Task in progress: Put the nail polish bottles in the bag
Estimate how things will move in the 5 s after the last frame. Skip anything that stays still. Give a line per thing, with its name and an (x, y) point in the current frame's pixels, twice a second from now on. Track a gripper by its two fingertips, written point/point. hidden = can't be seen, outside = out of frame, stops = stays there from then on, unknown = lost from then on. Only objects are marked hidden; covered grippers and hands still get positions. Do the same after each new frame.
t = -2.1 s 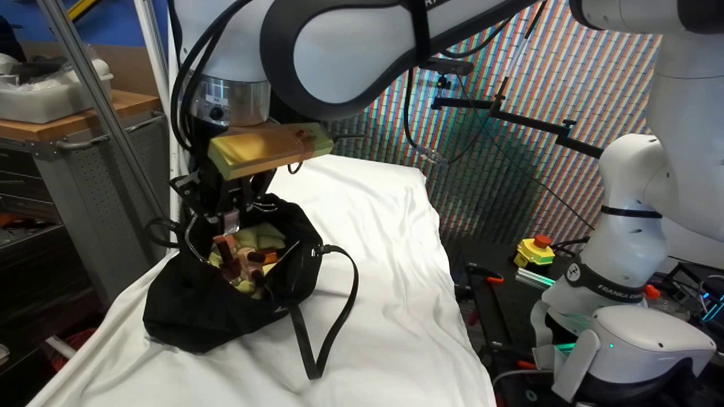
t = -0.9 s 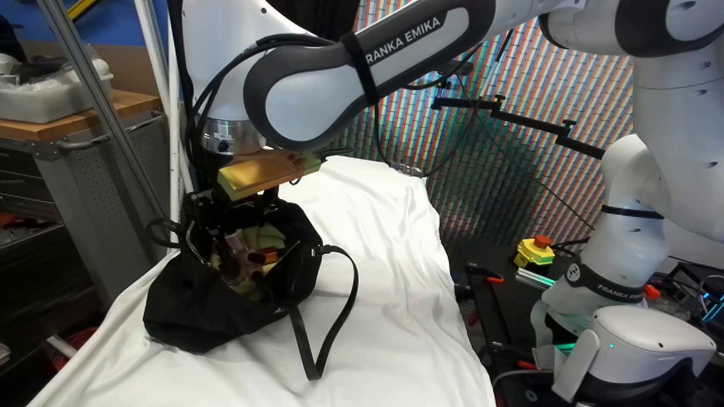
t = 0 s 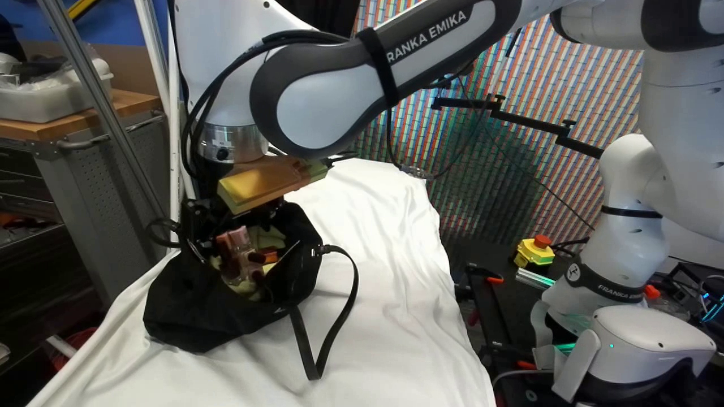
gripper: (263, 228)/(216, 251) (305, 254)/(258, 286) (346, 300)/(302, 347) (364, 338)/(324, 401) (369, 381)/outside outside outside outside outside outside outside

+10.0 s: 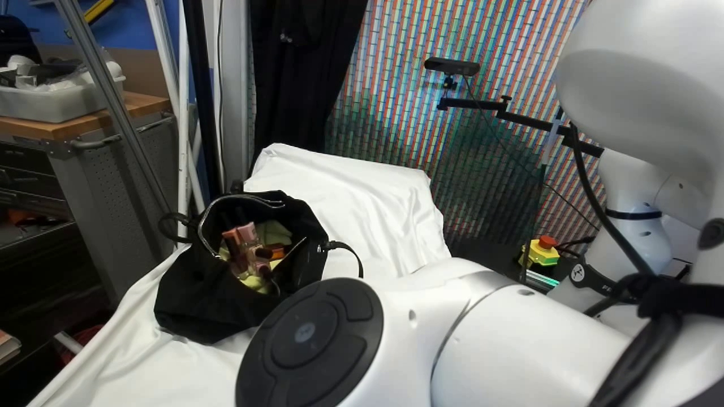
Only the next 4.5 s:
red nail polish bottle: hidden hidden hidden hidden hidden (244, 287) (248, 266) (249, 286) stops
gripper: outside outside outside outside (279, 350)/(270, 378) (266, 282)/(253, 299) (269, 244)/(256, 257) (273, 234)/(244, 258) (290, 220)/(263, 246) (340, 182)/(319, 203)

